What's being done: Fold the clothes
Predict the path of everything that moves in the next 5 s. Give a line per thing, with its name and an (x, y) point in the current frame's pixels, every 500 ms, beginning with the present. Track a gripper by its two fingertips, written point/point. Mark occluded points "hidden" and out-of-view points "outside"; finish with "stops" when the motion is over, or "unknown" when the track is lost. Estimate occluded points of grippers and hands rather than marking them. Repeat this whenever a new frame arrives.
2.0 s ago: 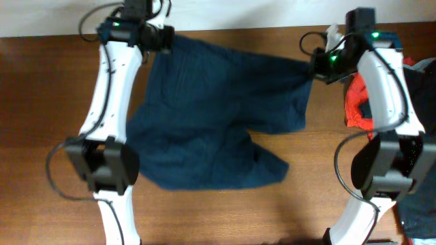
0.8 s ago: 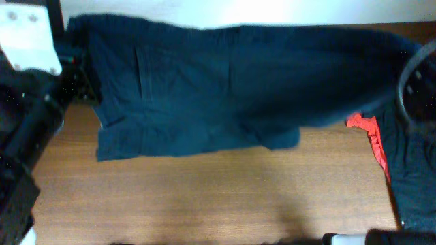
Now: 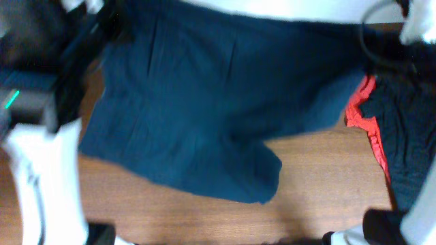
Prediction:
navy blue shorts: (215, 99) (253, 15) (243, 60) (232, 104) (230, 107) (232, 109) (232, 109) (232, 109) (231, 109) (231, 111) (233, 116)
robot's left gripper: outside outside (147, 42)/(147, 42) (155, 86)/(155, 86) (151, 97)/(154, 97) (167, 125)/(167, 125) (164, 82)/(182, 82) (163, 88)/(186, 90) (168, 90)/(181, 91) (179, 105)/(179, 105) (188, 109)/(188, 109)
robot's right gripper: (361, 34)/(361, 34) outside (330, 61)/(330, 61) (315, 105)/(315, 105) (316, 119)/(319, 120) (320, 129)/(325, 129) (318, 109)/(332, 110) (318, 111)/(331, 111) (318, 111)/(331, 111) (318, 111)/(332, 111) (318, 102)/(331, 103)

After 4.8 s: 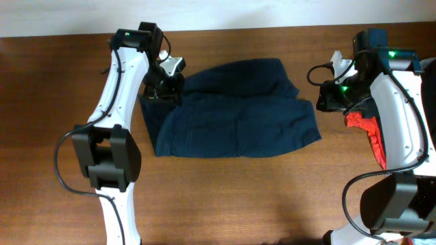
navy blue shorts: (231, 112) (235, 121) (239, 129) (242, 136) (242, 138) (242, 140) (242, 140) (242, 140) (242, 140) (240, 137) (224, 123)
robot's left gripper: (181, 103)/(181, 103) (214, 127)/(214, 127) (243, 169)/(243, 169) (238, 216)/(251, 231) (233, 164)/(250, 174) (166, 128)/(185, 123) (149, 131)/(166, 121) (150, 138)/(164, 128) (153, 139)/(163, 132) (153, 128)/(153, 128) (149, 85)/(149, 85)
robot's right gripper: (317, 107)/(332, 107) (319, 97)/(329, 98) (317, 97)/(327, 98) (317, 97)/(327, 98) (310, 98)/(334, 99) (306, 98)/(338, 99) stops

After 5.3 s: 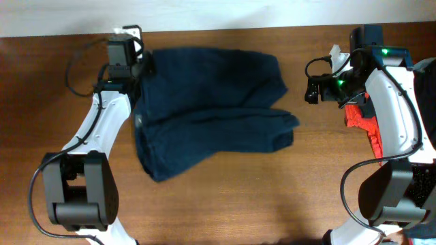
navy blue shorts: (206, 108) (198, 101) (198, 101) (198, 101) (198, 101) (198, 101) (198, 101) (198, 101) (198, 101) (198, 101) (198, 105)
robot's left gripper: (140, 54)/(140, 54) (105, 60)/(136, 56) (98, 73)/(131, 65) (99, 79)/(132, 71) stops
robot's right gripper: (306, 98)/(338, 99) (306, 98)/(338, 100) (301, 100)/(331, 102) (287, 116)/(304, 118) (275, 121)/(291, 121) (261, 114)/(275, 110) (269, 116)/(288, 112) (273, 120)/(287, 117) (274, 119)/(284, 115) (275, 122)/(276, 121) (278, 141)/(279, 141)

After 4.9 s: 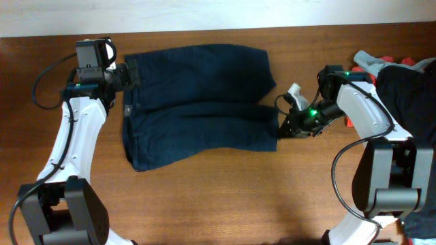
navy blue shorts: (198, 103) (199, 110) (202, 114) stops
robot's right gripper: (278, 137)/(278, 137) (271, 167)/(271, 167) (278, 179)/(284, 180) (270, 135)/(289, 136) (262, 71)/(282, 71) (247, 59)/(268, 58) (235, 69)/(254, 67) (237, 78)/(257, 75) (236, 75)/(255, 72) (241, 76)/(261, 73) (258, 66)/(279, 63)

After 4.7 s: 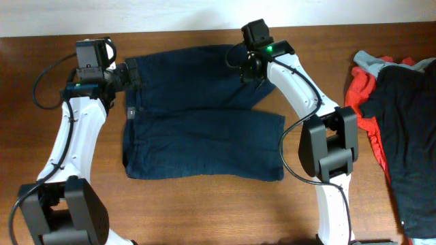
robot's left gripper: (99, 79)/(132, 71) (99, 79)/(132, 71) (99, 79)/(132, 71) (99, 79)/(132, 71) (99, 79)/(132, 71) (99, 79)/(132, 71) (99, 79)/(132, 71) (99, 79)/(132, 71) (99, 79)/(132, 71) (99, 79)/(132, 71) (114, 95)/(135, 91)
robot's right gripper: (246, 73)/(267, 69) (262, 65)/(282, 61) (254, 78)/(266, 74) (264, 84)/(265, 84) (283, 96)/(291, 94) (280, 73)/(289, 71) (258, 88)/(267, 85) (265, 107)/(273, 105) (266, 107)/(276, 104) (303, 76)/(335, 77) (328, 78)/(362, 84)

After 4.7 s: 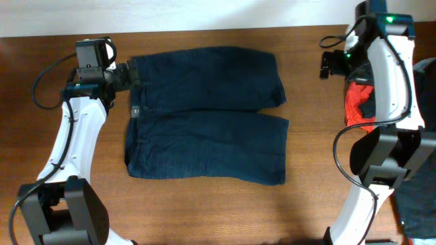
navy blue shorts: (206, 115) (204, 115) (202, 116) (200, 116) (185, 120) (185, 120) (185, 120) (195, 120) (205, 120) (210, 120) (212, 120)
robot's left gripper: (99, 79)/(132, 71) (127, 116)/(147, 113) (140, 134)/(150, 131) (137, 129)/(137, 129) (114, 136)/(125, 133) (92, 127)/(123, 117) (97, 115)/(107, 112) (150, 109)/(150, 109) (183, 115)/(183, 115) (212, 88)/(213, 88) (204, 126)/(205, 126)

